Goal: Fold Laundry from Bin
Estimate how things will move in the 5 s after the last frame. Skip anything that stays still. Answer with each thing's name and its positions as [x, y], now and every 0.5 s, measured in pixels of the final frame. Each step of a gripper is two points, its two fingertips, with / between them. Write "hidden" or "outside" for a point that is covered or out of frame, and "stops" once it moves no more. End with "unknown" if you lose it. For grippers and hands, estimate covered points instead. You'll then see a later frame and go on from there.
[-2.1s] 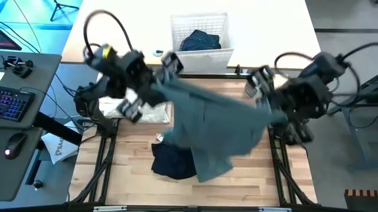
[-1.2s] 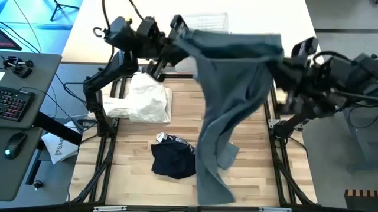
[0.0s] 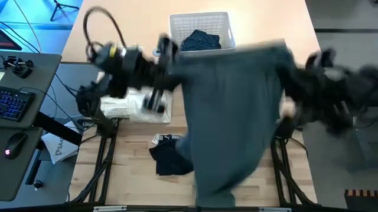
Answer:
teal trousers: [230, 112] [223, 121] [219, 130] [233, 130] [223, 116] [217, 133] [213, 143] [213, 144] [213, 144] [222, 137] [222, 145]
robot's left gripper: [187, 78]/[187, 80] [212, 64]/[212, 66] [210, 86]/[210, 88] [196, 97]/[194, 99] [198, 71]/[197, 73] [211, 94]/[211, 95] [212, 106]/[212, 107] [211, 107]/[211, 108] [211, 108]/[211, 109] [212, 99]/[212, 105] [200, 95]/[200, 104]
robot's right gripper: [296, 71]/[297, 71] [266, 70]/[266, 69] [252, 90]/[252, 89] [319, 121]/[319, 120] [261, 76]/[261, 75] [262, 89]/[266, 75] [241, 114]/[243, 93] [225, 122]/[225, 104] [217, 121]/[216, 110] [235, 97]/[235, 97] [236, 108]/[236, 108]

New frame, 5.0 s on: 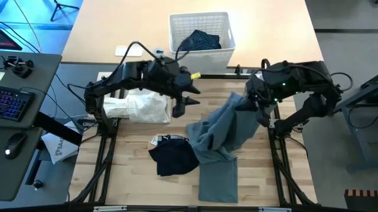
teal trousers: [223, 144] [219, 150] [217, 150] [215, 150] stops
robot's left gripper: [200, 94]/[200, 102] [203, 102]/[203, 108] [183, 104]/[184, 109] [180, 104]/[181, 108] [185, 101]/[187, 106] [196, 97]/[197, 104] [199, 98]/[201, 105] [176, 89]/[180, 95] [167, 86]/[172, 93] [171, 93]/[173, 101] [200, 96]/[201, 103]
robot's right gripper: [236, 109]/[236, 109] [228, 127]/[228, 127] [210, 138]/[210, 138] [209, 144]/[209, 144] [212, 146]/[212, 141] [207, 145]/[210, 135] [198, 137]/[199, 128] [195, 125]/[195, 116] [209, 139]/[207, 127] [199, 142]/[202, 138] [214, 146]/[214, 145]

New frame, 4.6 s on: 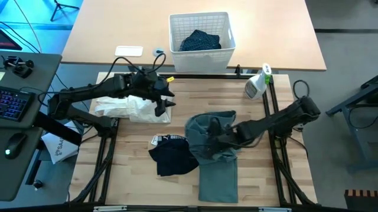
robot's left gripper: [174, 96]/[175, 104] [207, 99]/[208, 105] [218, 110]/[217, 118] [210, 116]/[211, 124] [204, 119]/[204, 119] [201, 122]/[201, 122] [200, 123]/[200, 123] [200, 124]/[200, 124] [199, 125]/[199, 125] [197, 125]/[197, 125] [190, 102]/[190, 104]
robot's right gripper: [206, 140]/[206, 140] [214, 147]/[214, 146] [214, 147]/[215, 147] [214, 148]/[214, 147] [214, 148]/[214, 147] [223, 134]/[223, 134] [227, 116]/[227, 116] [220, 110]/[221, 109] [218, 113]/[220, 107] [214, 117]/[214, 116] [221, 99]/[221, 99]

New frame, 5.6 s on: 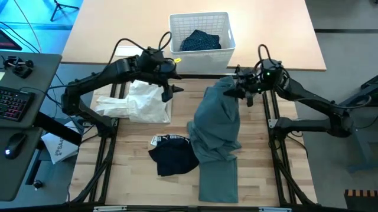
teal trousers: [216, 140] [216, 141] [216, 144] [216, 145] [216, 147] [215, 148] [215, 149] [215, 150] [215, 152] [215, 152] [216, 155]
robot's left gripper: [181, 79]/[183, 90] [214, 79]/[214, 92] [217, 90]/[214, 101] [217, 104]/[215, 109] [211, 108]/[211, 108] [209, 108]/[208, 108] [208, 104]/[207, 105] [184, 107]/[184, 113] [204, 109]/[204, 115] [219, 98]/[223, 104] [212, 110]/[216, 116]
robot's right gripper: [224, 92]/[224, 92] [222, 94]/[222, 94] [221, 102]/[221, 102] [221, 103]/[221, 103] [223, 102]/[222, 97] [216, 108]/[215, 99] [215, 105]/[215, 102] [224, 114]/[224, 114] [226, 128]/[226, 127] [227, 130]/[227, 130] [230, 127]/[230, 126]

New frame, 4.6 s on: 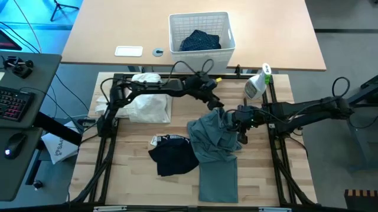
teal trousers: [215, 153] [217, 155] [218, 157] [219, 155] [218, 135] [217, 130] [216, 121] [214, 97] [219, 95] [221, 94] [215, 82]
robot's left gripper: [219, 100]/[223, 105] [212, 112]/[217, 116] [211, 124]/[215, 128] [211, 127]/[211, 127] [204, 80]/[204, 80] [194, 63]/[194, 63] [191, 55]/[191, 55] [194, 17]/[194, 17] [199, 24]/[199, 24] [191, 53]/[191, 54] outside
robot's right gripper: [228, 130]/[228, 129] [229, 128]/[229, 127] [227, 125]/[227, 124] [230, 118]/[230, 117] [239, 82]/[239, 81] [236, 80]/[236, 79] [231, 71]/[231, 70] [238, 29]/[238, 28] [253, 31]/[254, 30] [269, 68]/[268, 66] [252, 7]/[253, 6]

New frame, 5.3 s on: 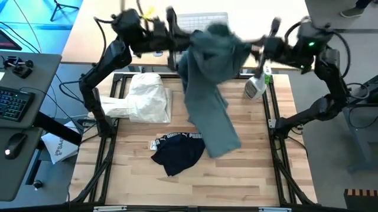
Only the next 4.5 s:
teal trousers: [213, 84] [217, 119] [215, 97] [225, 86] [224, 84] [215, 80] [223, 91] [220, 92] [224, 90] [225, 115]
robot's left gripper: [201, 33]/[201, 33] [206, 107]/[206, 107] [201, 54]/[201, 54] [203, 49]/[203, 49] [195, 42]/[195, 42] [194, 25]/[194, 25] [181, 84]/[181, 84] [176, 34]/[176, 34] [201, 19]/[201, 19] [209, 90]/[209, 90]
robot's right gripper: [240, 40]/[240, 39] [231, 100]/[231, 100] [224, 57]/[224, 56] [248, 59]/[248, 58] [265, 34]/[265, 33] [242, 20]/[243, 19] [279, 89]/[279, 88] [264, 21]/[265, 20] [245, 18]/[245, 17] [236, 77]/[236, 77]

